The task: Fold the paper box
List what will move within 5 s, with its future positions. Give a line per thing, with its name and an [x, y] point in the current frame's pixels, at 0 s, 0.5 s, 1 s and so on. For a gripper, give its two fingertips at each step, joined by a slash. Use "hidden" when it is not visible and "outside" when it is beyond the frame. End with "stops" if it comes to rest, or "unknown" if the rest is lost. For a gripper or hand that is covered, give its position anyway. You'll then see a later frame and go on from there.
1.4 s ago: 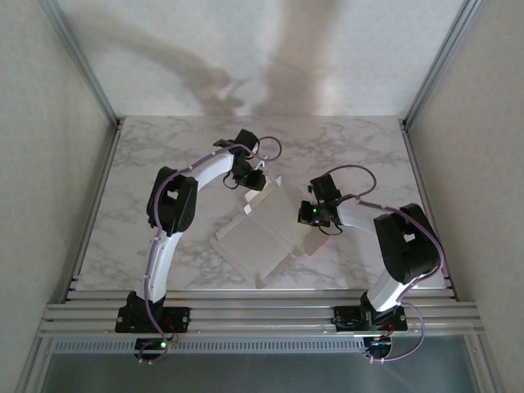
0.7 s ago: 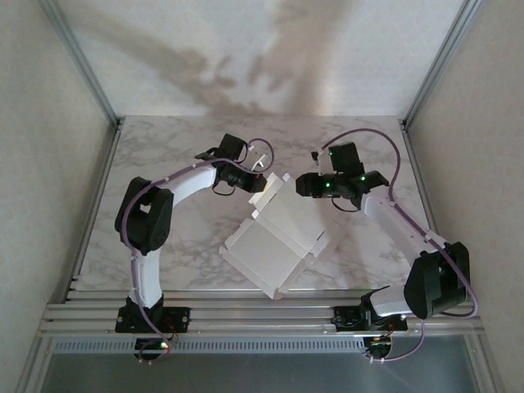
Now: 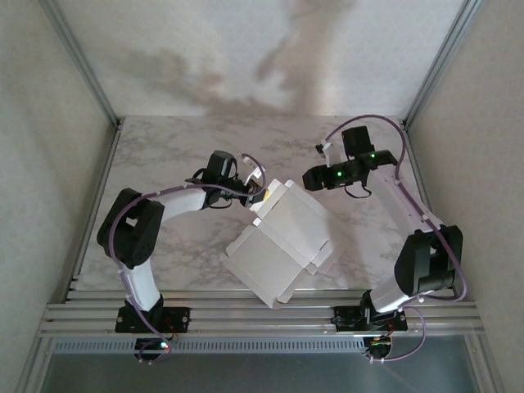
white and pink paper box: [282, 242] [281, 244] [280, 246] [279, 247] [278, 249] [277, 250] [274, 250] [275, 250] [280, 248] [279, 252] [275, 249]
robot's right gripper: [304, 183]/[317, 181] [302, 187]/[314, 186] [306, 195]/[316, 194] [304, 197]/[312, 197] [303, 202]/[310, 201] [302, 204]/[305, 203] [300, 206]/[300, 206] [298, 203]/[298, 203] [300, 197]/[300, 197] [292, 199]/[292, 199] [291, 196]/[291, 196]

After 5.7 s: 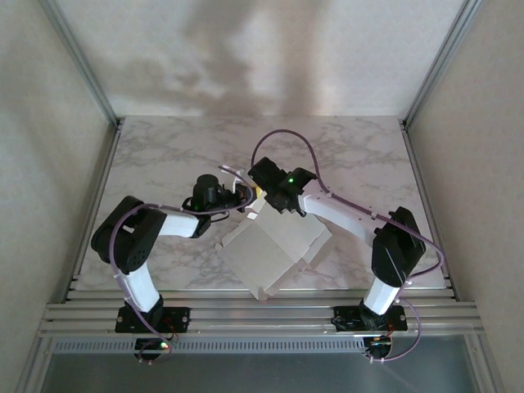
white and pink paper box: [272, 244] [277, 240] [282, 237] [283, 237] [281, 237] [280, 238] [281, 239] [282, 240] [282, 241] stops
robot's left gripper: [259, 189]/[259, 189] [256, 195]/[256, 195] [256, 194]/[256, 194] [256, 194]/[256, 194] [252, 200]/[252, 200] [248, 206]/[248, 206] [249, 213]/[249, 213] [253, 216]/[253, 216] [250, 224]/[250, 224] [251, 227]/[251, 227] [250, 229]/[250, 229]
robot's right gripper: [287, 191]/[287, 191] [280, 195]/[287, 189] [281, 213]/[286, 211] [277, 239]/[277, 239] [277, 240]/[277, 240] [277, 239]/[277, 239] [277, 239]/[277, 239] [277, 239]/[277, 239] stops

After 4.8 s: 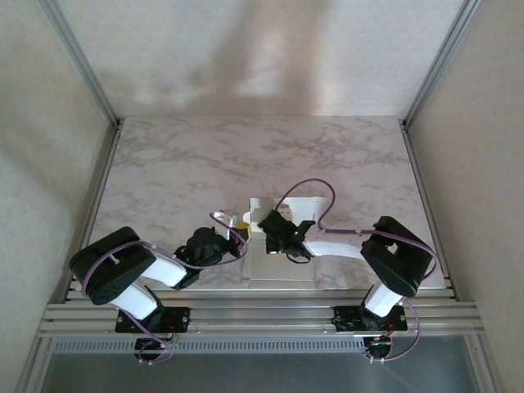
white and pink paper box: [283, 243] [286, 244] [284, 244] [278, 244] [274, 242] [271, 241] [269, 241] [268, 241] stops
robot's left gripper: [249, 227]/[249, 227] [251, 229]/[251, 229] [250, 229]/[250, 229] [244, 219]/[244, 219] stops
robot's right gripper: [276, 241]/[276, 241] [272, 244]/[272, 244] [274, 264]/[274, 264] [259, 258]/[259, 258] [254, 254]/[254, 254] [253, 253]/[253, 253] [252, 252]/[252, 252] [250, 251]/[250, 251] [250, 250]/[250, 250] [254, 247]/[257, 247] [259, 202]/[265, 201]

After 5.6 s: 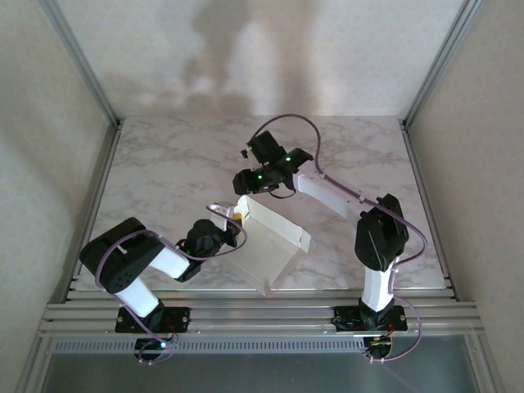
robot's right gripper: [238, 189]/[252, 187] [239, 199]/[253, 194] [242, 202]/[255, 196] [251, 186]/[262, 184] [255, 190]/[261, 189] [252, 195]/[259, 195] [249, 201]/[258, 200] [248, 201]/[256, 200] [247, 199]/[255, 198] [243, 196]/[252, 195] [241, 198]/[251, 197]

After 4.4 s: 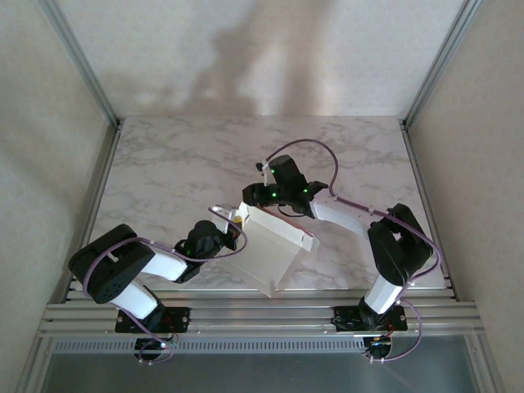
robot's left gripper: [241, 221]/[241, 221] [241, 221]/[241, 221] [241, 221]/[241, 221] [241, 221]/[241, 221] [240, 221]/[241, 221] [233, 223]/[241, 227] [221, 215]/[231, 218] [219, 224]/[229, 225] [230, 226]/[239, 229] [236, 222]/[246, 227] [215, 216]/[236, 223]

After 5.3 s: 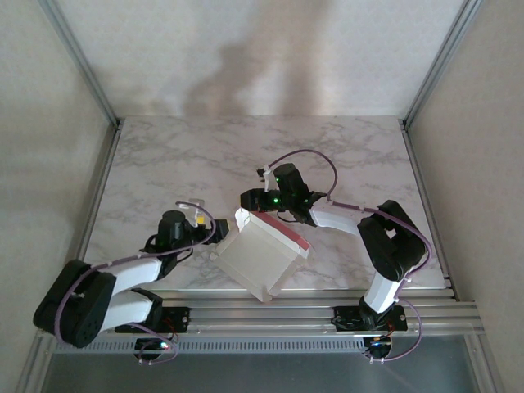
white and pink paper box: [263, 250] [263, 250] [264, 249] [264, 249] [264, 248] [262, 248] [259, 248] [253, 247] [251, 246] stops
robot's left gripper: [203, 219]/[226, 221] [217, 218]/[236, 222] [228, 216]/[246, 223] [235, 215]/[247, 220] [242, 212]/[251, 216] [245, 210]/[249, 212] [247, 210]/[250, 211] [249, 210]/[252, 212] stops
robot's right gripper: [240, 201]/[248, 200] [240, 201]/[248, 200] [240, 201]/[248, 201] [240, 201]/[248, 201] [241, 200]/[248, 200] [242, 199]/[249, 200] [246, 197]/[256, 204] [251, 197]/[260, 210] [253, 196]/[260, 209] stops

